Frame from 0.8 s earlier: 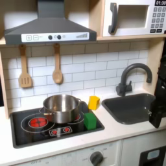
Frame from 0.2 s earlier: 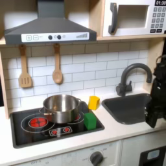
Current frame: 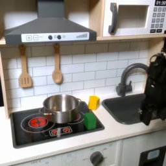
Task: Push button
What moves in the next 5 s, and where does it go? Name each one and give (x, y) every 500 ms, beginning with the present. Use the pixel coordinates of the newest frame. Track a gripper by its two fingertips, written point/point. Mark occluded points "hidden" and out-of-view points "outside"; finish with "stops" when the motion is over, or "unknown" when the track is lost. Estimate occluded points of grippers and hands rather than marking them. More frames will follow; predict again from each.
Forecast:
gripper: (145, 122)/(158, 117) (133, 114)/(137, 113) (117, 103)/(117, 103) (100, 92)/(100, 92) (87, 83)/(87, 83) (79, 72)/(79, 72) (72, 61)/(72, 61) (68, 57)/(68, 57) (66, 50)/(66, 50) (62, 46)/(62, 46) (59, 41)/(59, 41)

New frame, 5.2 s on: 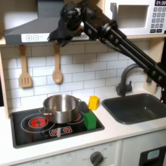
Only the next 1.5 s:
gripper: (59, 41)/(59, 41) (57, 38)/(57, 38) stops

